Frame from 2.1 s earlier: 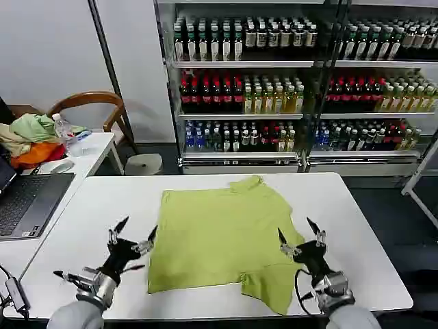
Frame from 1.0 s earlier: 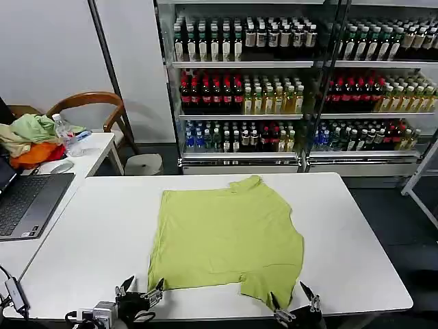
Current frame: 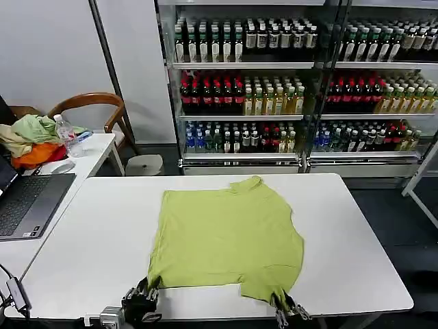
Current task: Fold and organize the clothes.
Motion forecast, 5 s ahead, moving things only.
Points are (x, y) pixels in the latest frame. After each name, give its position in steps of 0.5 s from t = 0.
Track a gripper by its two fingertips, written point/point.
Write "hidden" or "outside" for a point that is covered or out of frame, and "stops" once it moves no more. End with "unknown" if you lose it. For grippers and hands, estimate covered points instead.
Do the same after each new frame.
robot's left gripper: (155, 281)/(156, 281) (155, 279)/(156, 279) (139, 291)/(141, 291) (142, 285)/(144, 285) (147, 257)/(148, 258) (154, 245)/(155, 245) (156, 237)/(157, 237) (145, 235)/(166, 237) (137, 233)/(159, 235) (138, 246)/(160, 247) (149, 252)/(151, 252)
robot's right gripper: (279, 297)/(279, 297) (280, 294)/(280, 294) (285, 304)/(285, 304) (283, 288)/(283, 288) (281, 263)/(281, 263) (278, 249)/(278, 249) (276, 247)/(276, 247) (266, 248)/(287, 242) (272, 248)/(294, 241) (275, 265)/(298, 259) (285, 266)/(285, 266)

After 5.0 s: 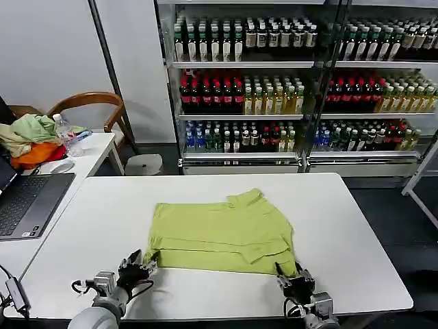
lime green T-shirt: (224, 234) (223, 236) (221, 245) (220, 252) (219, 257) (218, 261) stops
robot's left gripper: (149, 252)/(151, 252) (152, 257)/(153, 257) (149, 265)/(150, 265) (142, 277)/(143, 277) (127, 283)/(152, 285) (124, 265)/(150, 267) (131, 244)/(155, 247) (136, 228)/(158, 231) (136, 223)/(156, 225) (145, 223)/(146, 223) (148, 226)/(149, 226)
robot's right gripper: (285, 266)/(285, 266) (283, 268)/(283, 268) (288, 274)/(288, 274) (288, 291)/(288, 291) (278, 297)/(303, 288) (282, 275)/(307, 266) (270, 238)/(293, 231) (253, 211)/(274, 206) (245, 208)/(264, 204) (251, 209)/(253, 208) (250, 210)/(250, 210)

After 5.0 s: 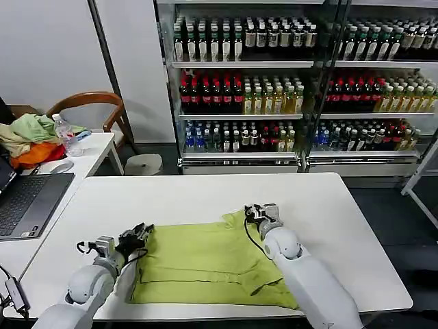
lime green T-shirt: (218, 261) (218, 262) (218, 264) (217, 268) (217, 272) stops
robot's left gripper: (148, 226)/(149, 226) (149, 225)/(150, 225) (149, 225)/(150, 225) (147, 235)/(149, 235) (148, 247)/(150, 247) (146, 246)/(148, 247) (148, 250)/(150, 250) (141, 252)/(156, 255) (135, 249)/(158, 252) (135, 260)/(159, 258) (149, 265)/(150, 265)
robot's right gripper: (250, 210)/(250, 210) (252, 210)/(252, 210) (255, 209)/(255, 209) (260, 225)/(260, 225) (265, 232)/(265, 232) (266, 240)/(266, 240) (265, 246)/(265, 246) (263, 250)/(267, 249) (258, 256)/(281, 248) (262, 250)/(285, 242) (265, 247)/(288, 239)

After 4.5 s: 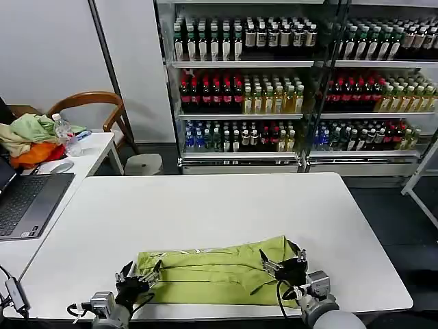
lime green T-shirt: (217, 274) (215, 274) (213, 274) (200, 273) (153, 267) (148, 264) (162, 263) (168, 264) stops
robot's left gripper: (135, 260)/(159, 258) (149, 265)/(150, 265) (152, 265)/(153, 265) (133, 257)/(134, 257) (72, 240)/(73, 240) (96, 227)/(97, 227) (154, 236)/(156, 236) (180, 239)/(182, 240) (179, 240)/(203, 243) (175, 231)/(200, 234) (126, 237)/(151, 236)
robot's right gripper: (262, 250)/(285, 242) (265, 247)/(288, 239) (268, 247)/(291, 239) (271, 240)/(295, 233) (272, 234)/(297, 227) (277, 233)/(302, 226) (282, 232)/(307, 225) (282, 232)/(307, 225) (280, 232)/(305, 225) (280, 229)/(305, 222) (281, 227)/(306, 220)

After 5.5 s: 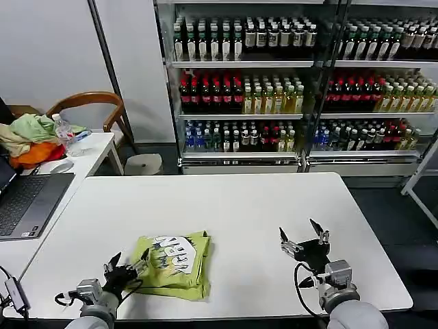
lime green T-shirt: (170, 265) (170, 265) (170, 265) (172, 262) (135, 256) (88, 250) (117, 248) (171, 248) (192, 245) (214, 250) (214, 250)
robot's left gripper: (123, 250)/(147, 247) (134, 254)/(142, 252) (142, 255)/(143, 255) (146, 250)/(147, 250) (130, 234)/(131, 234) (54, 218)/(56, 218) (138, 231)/(139, 231) (194, 227)/(196, 228) (210, 220)/(234, 225) (202, 207)/(227, 211) (134, 197)/(160, 199)
robot's right gripper: (282, 228)/(307, 222) (282, 228)/(307, 221) (283, 228)/(308, 221) (281, 229)/(306, 222) (280, 228)/(306, 221) (275, 227)/(300, 220) (282, 229)/(308, 222) (286, 226)/(312, 219) (290, 223)/(317, 217) (287, 221)/(312, 215) (252, 238)/(274, 233)

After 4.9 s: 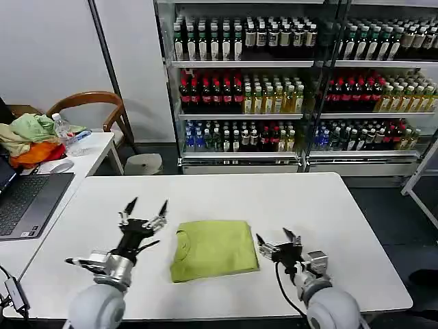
lime green T-shirt: (214, 250) (214, 250) (214, 250) (214, 250) (214, 250) (215, 248) (221, 244) (231, 241) stops
robot's left gripper: (145, 198)/(170, 200) (118, 198)/(145, 200) (113, 196)/(140, 198) (110, 200)/(137, 202) (114, 202)/(140, 205) (115, 205)/(141, 207) (115, 205)/(141, 207) (117, 205)/(143, 207) (118, 204)/(144, 207) (123, 197)/(150, 201) (126, 194)/(153, 200)
robot's right gripper: (260, 234)/(282, 229) (241, 247)/(262, 244) (254, 216)/(276, 211) (244, 233)/(266, 228) (249, 246)/(249, 246) (244, 249)/(244, 249) (255, 232)/(255, 232) (251, 235)/(273, 235) (266, 220)/(288, 217) (289, 191)/(313, 187) (295, 191)/(319, 185)

